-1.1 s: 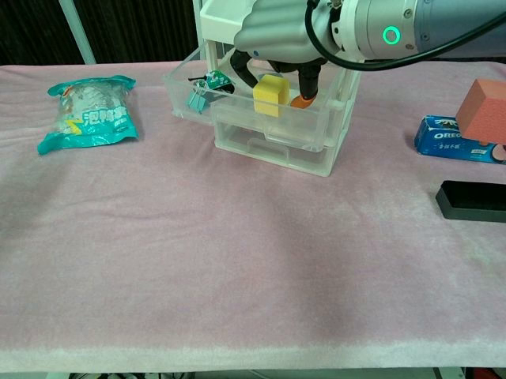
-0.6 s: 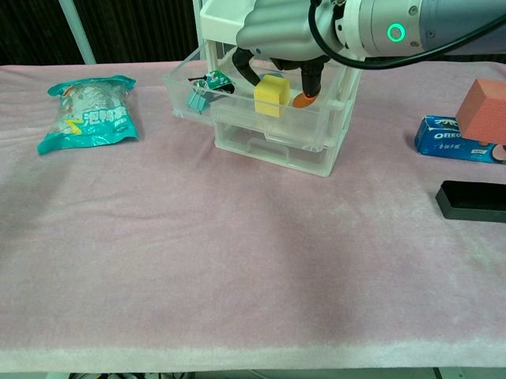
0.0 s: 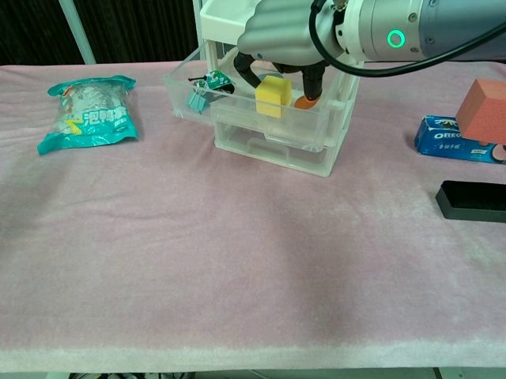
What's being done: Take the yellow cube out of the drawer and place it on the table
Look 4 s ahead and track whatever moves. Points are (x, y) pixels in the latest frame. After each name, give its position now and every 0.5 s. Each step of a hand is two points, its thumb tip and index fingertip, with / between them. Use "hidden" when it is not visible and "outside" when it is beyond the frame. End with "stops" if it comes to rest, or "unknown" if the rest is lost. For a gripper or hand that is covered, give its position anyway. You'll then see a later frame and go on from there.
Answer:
yellow cube: (274, 96) (274, 96) (275, 76) (272, 38) hidden (504, 107) (488, 185) (480, 220) (482, 233)
robot hand: (296, 106)/(262, 88) (295, 106)/(262, 88) (289, 82)/(261, 66) (286, 46)/(256, 25) outside outside (501, 213)/(476, 190) (498, 224)/(457, 191) (503, 191)/(462, 149)

